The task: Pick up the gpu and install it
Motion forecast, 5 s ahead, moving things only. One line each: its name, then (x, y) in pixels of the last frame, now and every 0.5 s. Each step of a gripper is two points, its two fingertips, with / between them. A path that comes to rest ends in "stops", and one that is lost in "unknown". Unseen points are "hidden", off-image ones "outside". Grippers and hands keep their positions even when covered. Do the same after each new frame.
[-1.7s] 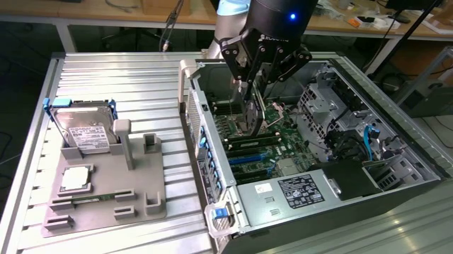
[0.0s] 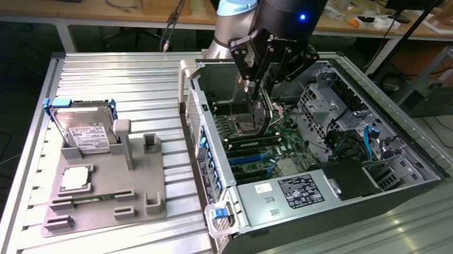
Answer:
graphics card: (258, 107) (260, 107) (262, 106) (263, 106) (263, 106) (264, 106) (265, 105) (266, 105) (267, 105) (269, 105) (272, 104)
gripper: (263, 95)/(253, 95) (265, 95)/(255, 95) (266, 95)/(256, 95) (267, 95)/(257, 95) (268, 95)/(258, 95) (270, 95)/(260, 95) (270, 95)/(261, 95) (271, 95)/(261, 95) (272, 95)/(262, 94) (274, 95)/(264, 94) (277, 94)/(267, 94)

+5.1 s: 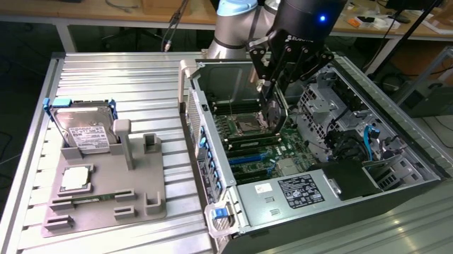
graphics card: (273, 104) (276, 103) (280, 102) (283, 101) (287, 100) (288, 100) (290, 99) stops
gripper: (277, 94)/(268, 94) (281, 94)/(271, 94) (285, 94)/(275, 94) (288, 94)/(279, 93) (293, 93)/(284, 93) (298, 93)/(289, 93) stops

